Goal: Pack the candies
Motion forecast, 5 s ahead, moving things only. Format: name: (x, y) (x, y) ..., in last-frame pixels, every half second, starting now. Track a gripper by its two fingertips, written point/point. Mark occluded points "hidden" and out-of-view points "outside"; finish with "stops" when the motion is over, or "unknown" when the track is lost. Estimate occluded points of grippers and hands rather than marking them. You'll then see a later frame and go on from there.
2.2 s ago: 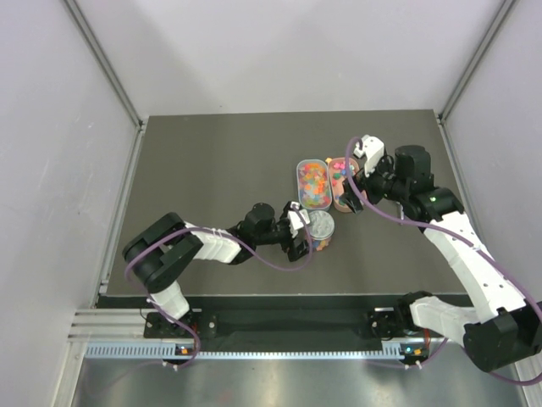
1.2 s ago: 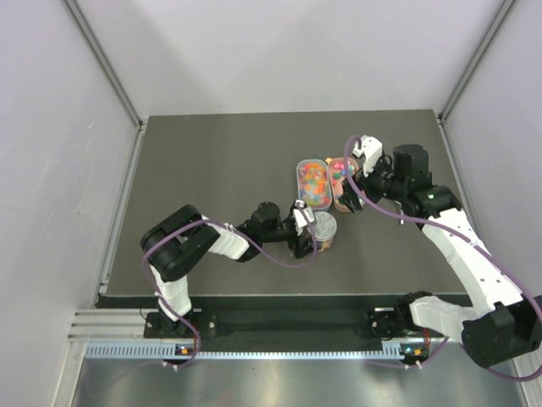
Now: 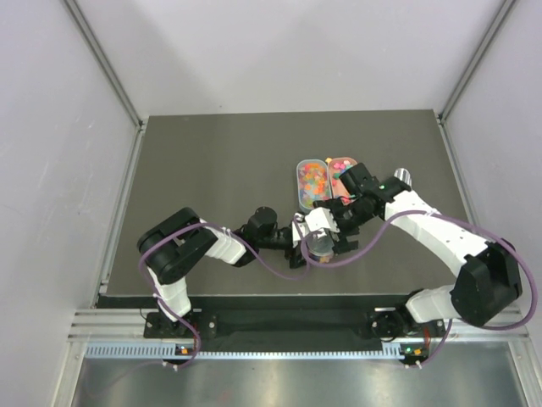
robot's right gripper: (334, 251)/(321, 221) (332, 251)/(319, 223) (330, 249)/(322, 227) (324, 250)/(323, 227) (319, 249)/(327, 228) (315, 252)/(326, 226) (340, 260)/(330, 230) (340, 254)/(324, 226) (336, 255)/(322, 227) (330, 255)/(321, 230) (325, 257)/(326, 232)

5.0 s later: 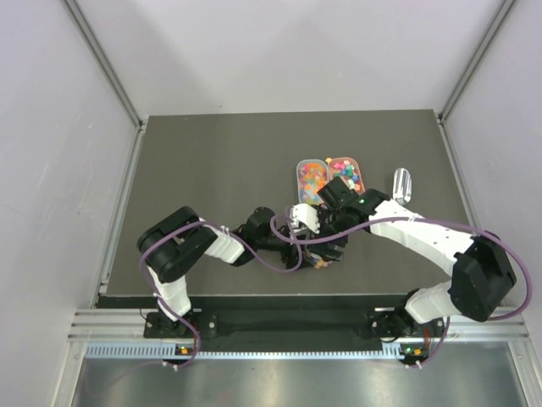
robot's left gripper: (311, 244)/(315, 264) (305, 242)/(310, 260) (305, 240)/(310, 260) (304, 238)/(310, 261) (306, 239)/(311, 265) (305, 243)/(310, 269) (305, 242)/(312, 268) (303, 239)/(310, 266) (305, 237)/(311, 263) stops
robot's right gripper: (324, 257)/(327, 232) (316, 250)/(324, 228) (313, 254)/(323, 227) (311, 256)/(319, 229) (315, 260)/(320, 232) (314, 261)/(319, 233) (313, 260)/(318, 232) (315, 261)/(320, 232) (319, 256)/(323, 227) (322, 259)/(324, 228) (325, 259)/(327, 229)

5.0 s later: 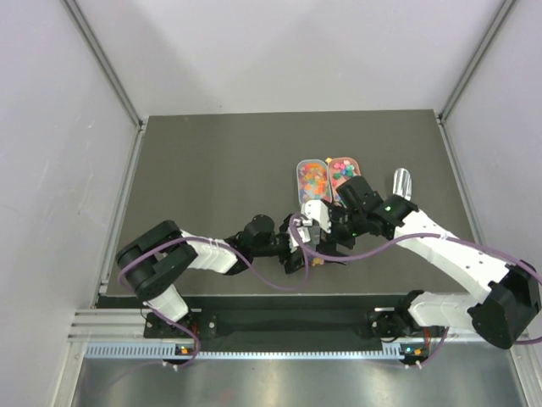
robot's right gripper: (325, 259)/(327, 229) (334, 256)/(338, 227) (351, 277)/(352, 248) (345, 282)/(343, 258) (340, 277)/(338, 254) (353, 271)/(352, 243) (341, 233)/(338, 205) (338, 246)/(324, 219) (333, 253)/(319, 226) (330, 251)/(317, 224) (328, 251)/(319, 229)

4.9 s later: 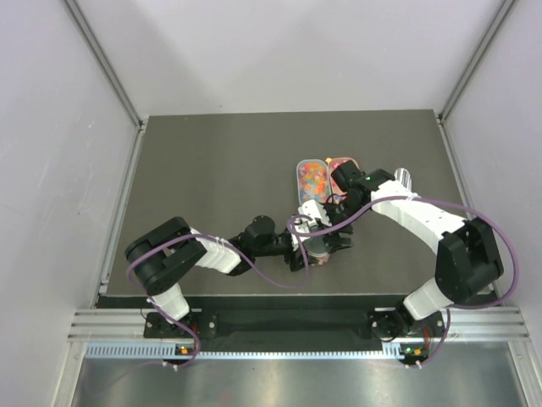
robot's right gripper: (328, 251)/(319, 229) (324, 253)/(322, 230) (318, 251)/(324, 230) (324, 259)/(330, 230) (344, 262)/(338, 231) (351, 238)/(340, 208) (346, 243)/(326, 218) (339, 251)/(317, 227) (335, 253)/(316, 229) (332, 251)/(318, 230) (327, 253)/(322, 229)

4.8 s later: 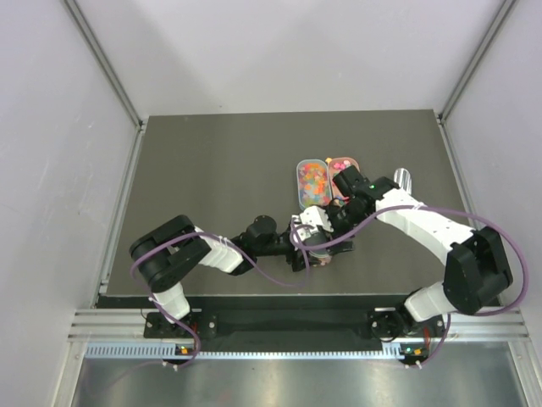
robot's right gripper: (330, 253)/(321, 229) (323, 251)/(324, 228) (322, 253)/(325, 230) (324, 258)/(330, 230) (338, 259)/(339, 228) (350, 251)/(343, 220) (341, 238)/(326, 210) (342, 248)/(322, 223) (338, 249)/(318, 224) (336, 249)/(319, 228) (335, 248)/(321, 229)

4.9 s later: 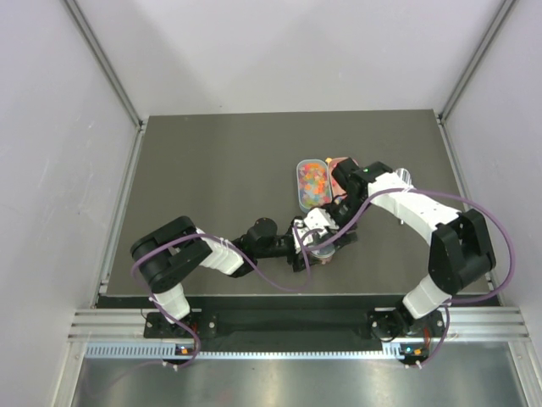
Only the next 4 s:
robot's left gripper: (316, 236)/(321, 261) (316, 237)/(321, 261) (315, 236)/(321, 260) (315, 236)/(321, 260) (315, 236)/(321, 259) (315, 235)/(320, 259) (319, 238)/(323, 263) (312, 245)/(317, 272) (302, 238)/(307, 264)
robot's right gripper: (335, 248)/(321, 229) (333, 251)/(323, 230) (329, 252)/(326, 230) (327, 253)/(329, 232) (325, 254)/(330, 233) (321, 259)/(328, 232) (329, 263)/(334, 233) (334, 265)/(336, 235) (349, 251)/(355, 222)

